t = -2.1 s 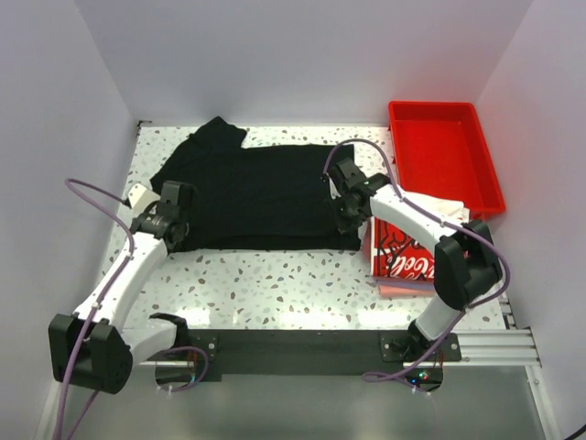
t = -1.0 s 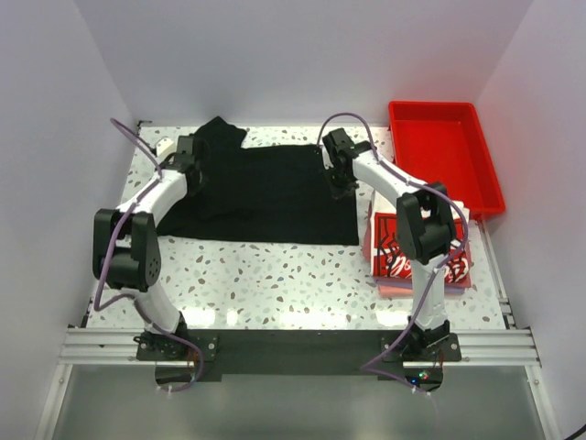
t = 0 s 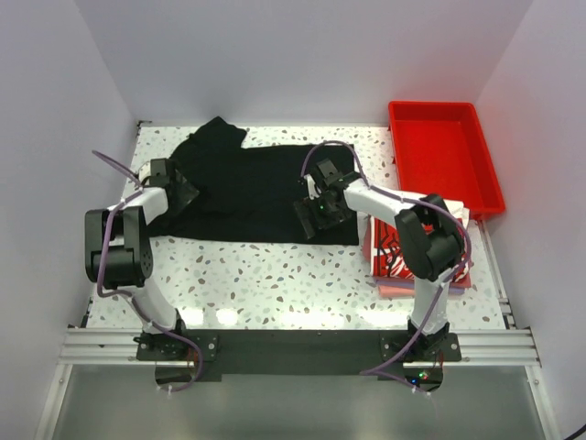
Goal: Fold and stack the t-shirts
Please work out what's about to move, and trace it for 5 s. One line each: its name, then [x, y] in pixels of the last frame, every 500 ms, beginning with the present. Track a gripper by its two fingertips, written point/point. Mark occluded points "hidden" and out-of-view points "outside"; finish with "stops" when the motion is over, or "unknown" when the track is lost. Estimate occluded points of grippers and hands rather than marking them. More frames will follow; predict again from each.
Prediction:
black t-shirt: [255, 190] [250, 207] [254, 219] [254, 219] [254, 219] [254, 219] [254, 219] [254, 219] [254, 219] [254, 219] [247, 235]
robot's left gripper: [171, 218]/[192, 198] [162, 245]/[181, 222] [162, 253]/[179, 226] [197, 250]/[218, 228] [215, 227]/[236, 208] [218, 206]/[242, 190] [204, 222]/[229, 206] [181, 219]/[205, 201] [179, 200]/[202, 182] [186, 239]/[209, 220] [175, 263]/[197, 240]
robot's right gripper: [306, 237]/[331, 226] [311, 251]/[335, 241] [313, 258]/[338, 247] [312, 253]/[337, 242] [313, 256]/[338, 245] [313, 257]/[338, 245] [313, 257]/[338, 245] [315, 256]/[340, 244] [315, 253]/[340, 242] [311, 255]/[337, 247] [314, 268]/[339, 259]

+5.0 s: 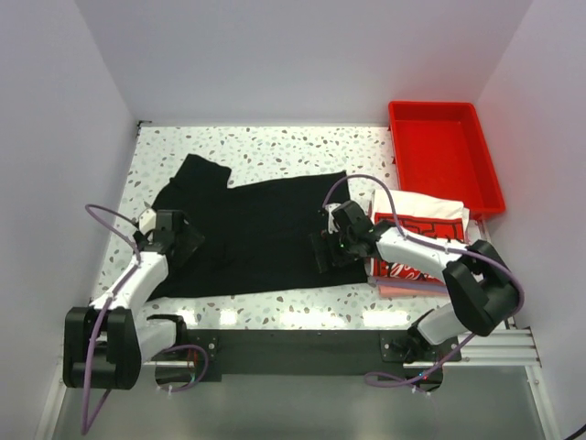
robot's left gripper: [174, 263]/[196, 240] [164, 169]/[188, 148] [182, 158]/[206, 148] [185, 165]/[201, 159] [184, 162]/[198, 157] [183, 157]/[197, 151] [183, 157]/[196, 152] [189, 156]/[190, 156] [189, 165]/[189, 165] [186, 169]/[186, 169] [178, 177]/[178, 177]
robot's right gripper: [314, 268]/[339, 259] [318, 199]/[346, 196] [323, 187]/[352, 185] [331, 190]/[359, 189] [330, 184]/[358, 183] [327, 178]/[355, 177] [326, 176]/[354, 175] [324, 162]/[351, 163] [335, 170]/[348, 170] [340, 175]/[346, 176] [341, 179]/[341, 179]

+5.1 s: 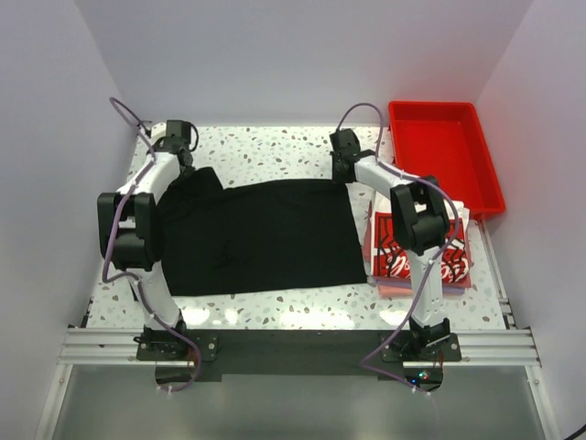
black t-shirt: [247, 236] [249, 240] [250, 247] [250, 251] stops
robot's left gripper: [177, 178]/[177, 178] [167, 209]/[167, 209] [157, 229]/[157, 229] [156, 258]/[156, 258] [146, 282]/[158, 252] [175, 253]/[196, 230] [192, 254]/[212, 239] [199, 265]/[211, 258] [203, 272]/[232, 258] [204, 252]/[232, 238] [206, 269]/[234, 255]
robot's right gripper: [341, 180]/[341, 180] [345, 184]/[345, 184] [348, 195]/[349, 195] [349, 207]/[350, 207] [338, 203]/[367, 202] [303, 223]/[328, 215] [297, 236]/[321, 227] [300, 236]/[325, 228] [303, 233]/[329, 224] [307, 230]/[333, 221] [311, 229]/[338, 223]

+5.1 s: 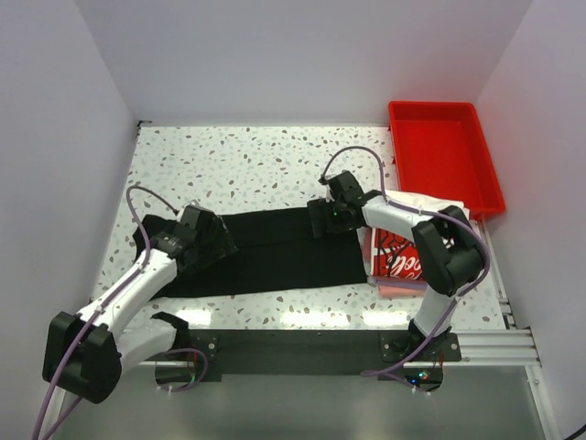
black t-shirt: [250, 253] [250, 253] [250, 245] [267, 234] [276, 213] stops
robot's left gripper: [206, 264]/[234, 249] [187, 245]/[213, 226] [184, 251]/[208, 232] [216, 185]/[240, 171] [262, 155]/[284, 141] [265, 149]/[288, 136] [232, 222]/[259, 211] [228, 300]/[253, 290] [239, 304]/[247, 301] [245, 302]/[245, 301] [243, 302]/[243, 302]
robot's right gripper: [312, 235]/[338, 229] [316, 232]/[343, 226] [308, 236]/[333, 230] [299, 283]/[323, 273] [281, 309]/[299, 295] [275, 275]/[298, 259] [311, 259]/[340, 252] [312, 281]/[338, 273] [314, 286]/[340, 279] [316, 286]/[334, 282] [328, 296]/[328, 296]

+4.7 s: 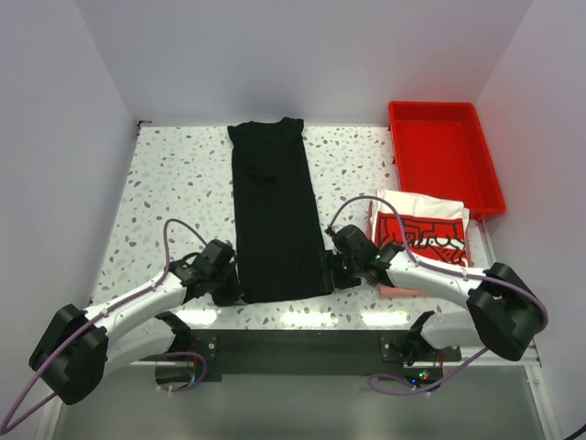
black t-shirt: [276, 213] [275, 214] [274, 208] [273, 192] [273, 183] [273, 180] [273, 179] [273, 179] [273, 179] [273, 180] [274, 193]
robot's left gripper: [245, 301]/[245, 301] [241, 303]/[242, 303] [243, 287]/[243, 287] [241, 224]/[241, 224] [242, 188]/[242, 188] [239, 182]/[239, 182] [234, 187]/[247, 182] [225, 196]/[250, 185] [222, 234]/[242, 224] [232, 230]/[238, 227] [237, 234]/[237, 234]
robot's right gripper: [319, 289]/[334, 286] [326, 298]/[326, 298] [320, 283]/[320, 283] [309, 219]/[309, 219] [308, 186]/[308, 186] [307, 179]/[307, 179] [302, 180]/[310, 180] [299, 193]/[323, 192] [308, 215]/[330, 219] [310, 224]/[321, 226] [312, 231]/[312, 231]

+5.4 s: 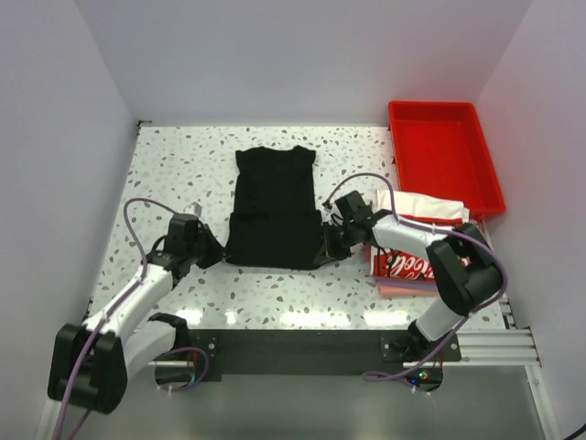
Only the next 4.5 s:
black t-shirt: [275, 210] [282, 237] [280, 252] [274, 251] [276, 250] [279, 246] [281, 242] stops
robot's left gripper: [228, 253]/[228, 253] [217, 243]/[217, 243] [214, 242]/[214, 242] [220, 219]/[220, 218] [227, 207]/[228, 207] [237, 200]/[237, 200] [232, 196]/[252, 185] [241, 197]/[265, 187] [249, 209]/[273, 199] [230, 191]/[256, 181]
robot's right gripper: [315, 264]/[315, 264] [323, 284]/[324, 284] [324, 290]/[325, 290] [320, 258]/[321, 258] [320, 243]/[320, 243] [323, 229]/[323, 229] [313, 201]/[334, 210] [292, 224]/[313, 226] [299, 223]/[324, 227] [313, 192]/[342, 191]

